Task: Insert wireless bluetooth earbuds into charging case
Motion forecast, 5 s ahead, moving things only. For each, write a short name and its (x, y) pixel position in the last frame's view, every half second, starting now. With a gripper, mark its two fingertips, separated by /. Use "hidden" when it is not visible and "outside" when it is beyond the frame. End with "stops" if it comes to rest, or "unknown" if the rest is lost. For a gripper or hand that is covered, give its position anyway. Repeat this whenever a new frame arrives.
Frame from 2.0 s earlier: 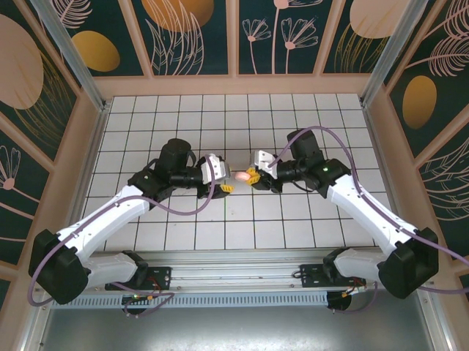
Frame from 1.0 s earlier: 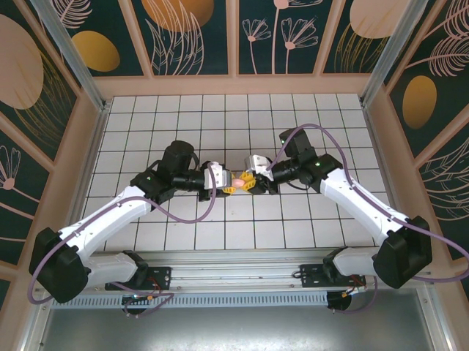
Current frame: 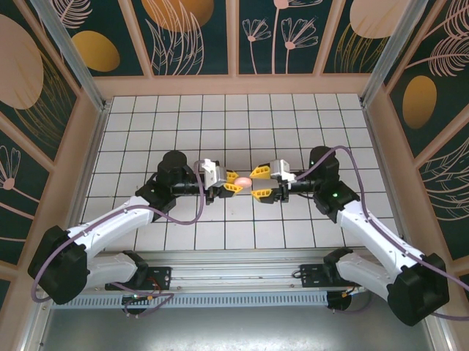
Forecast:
pink earbud charging case: (243, 182) (243, 180) (243, 180) (243, 181) (243, 181) (244, 179) (232, 174) (215, 167) (201, 164) stops
robot's left gripper: (242, 181)/(243, 186) (243, 182)/(243, 186) (242, 180)/(242, 193) (242, 179)/(243, 191) (242, 181)/(242, 187) (242, 180)/(242, 185) (240, 181)/(241, 185) (214, 171)/(216, 173) (198, 167)/(201, 169) stops
robot's right gripper: (251, 192)/(250, 177) (246, 190)/(245, 177) (245, 180)/(245, 175) (246, 184)/(245, 180) (246, 184)/(245, 179) (247, 176)/(248, 166) (251, 172)/(252, 160) (252, 155)/(258, 146) (241, 148)/(250, 145) (226, 160)/(233, 158) (222, 168)/(229, 166)

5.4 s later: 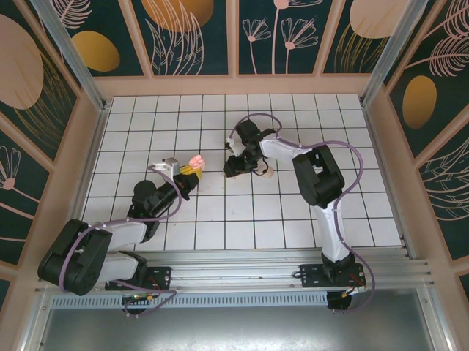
small pink earbud: (233, 175) (238, 181) (239, 182) (238, 184) hidden (239, 187) stops
robot's right gripper: (225, 175)/(231, 172) (229, 180)/(235, 178) (225, 172)/(231, 170) (229, 180)/(235, 177) (234, 187)/(240, 184) (235, 180)/(242, 178) (231, 177)/(238, 174) (232, 184)/(239, 181) (231, 187)/(238, 184) (234, 186)/(238, 184) (233, 174)/(237, 173)

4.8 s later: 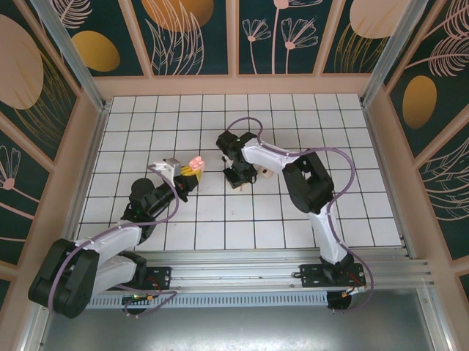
pink earbud charging case: (197, 164) (215, 166) (224, 169) (224, 167) (224, 166) (224, 165) stops
small pink earbud: (240, 187) hidden (232, 169) (228, 168) (225, 167) (225, 166) stops
robot's left gripper: (196, 168)/(199, 169) (213, 170)/(215, 172) (223, 172)/(224, 175) (223, 171)/(224, 174) (224, 170)/(225, 173) stops
robot's right gripper: (234, 185)/(238, 183) (234, 157)/(238, 156) (231, 157)/(234, 155) (224, 162)/(226, 159) (225, 162)/(228, 159) (225, 163)/(227, 161) (224, 167)/(230, 161) (230, 157)/(240, 148) (226, 160)/(234, 153) (222, 161)/(226, 157) (223, 163)/(225, 160)

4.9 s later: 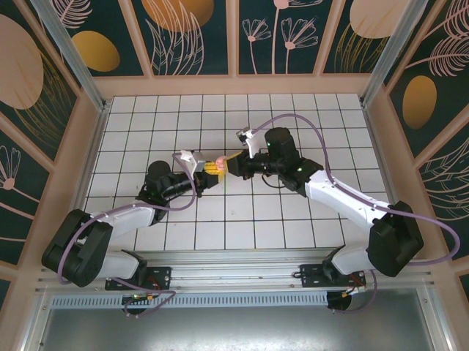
robot's right gripper: (222, 163)/(225, 160) (223, 162)/(231, 154) (220, 165)/(230, 157) (223, 166)/(233, 157) (229, 164)/(238, 156) (231, 163)/(240, 156) (231, 158)/(239, 151) (230, 162)/(237, 156) (230, 160)/(237, 154) (228, 156)/(235, 149) (228, 164)/(235, 158)

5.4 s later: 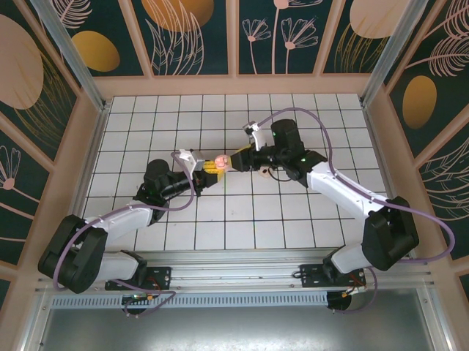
pink earbud charging case: (222, 162) (221, 162) (220, 162) (220, 162) (213, 159) (195, 153) (163, 149) (153, 149) stops
small pink earbud: (224, 163) (223, 163) (222, 163) (222, 164) (216, 160) (208, 160) (197, 168) (195, 170) hidden hidden hidden
robot's left gripper: (222, 166)/(223, 169) (221, 166)/(223, 169) (221, 166)/(223, 169) (221, 166)/(222, 169) (219, 163)/(221, 166) (195, 152)/(198, 154) (162, 152)/(164, 151) (154, 153)/(157, 152) stops
robot's right gripper: (227, 159)/(234, 152) (222, 156)/(229, 150) (222, 157)/(230, 151) (222, 160)/(230, 154) (225, 159)/(232, 153) (219, 143)/(227, 136) (201, 154)/(210, 149) (188, 164)/(196, 160) (189, 169)/(196, 165) (191, 170)/(196, 166) (195, 172)/(198, 169)

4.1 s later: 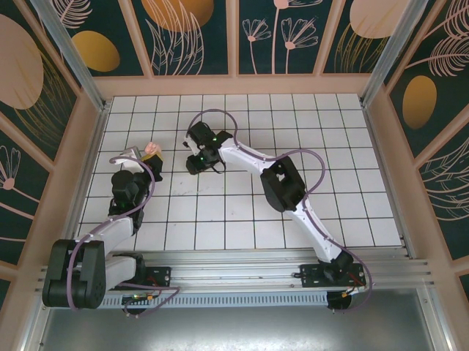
robot's right gripper: (189, 169)/(196, 165) (191, 169)/(196, 166) (196, 172)/(200, 170) (222, 178)/(226, 177) (238, 194)/(242, 193) (233, 192)/(241, 191) (221, 181)/(227, 179) (226, 193)/(232, 191) (231, 196)/(236, 194) (236, 204)/(241, 202) (234, 198)/(241, 195)

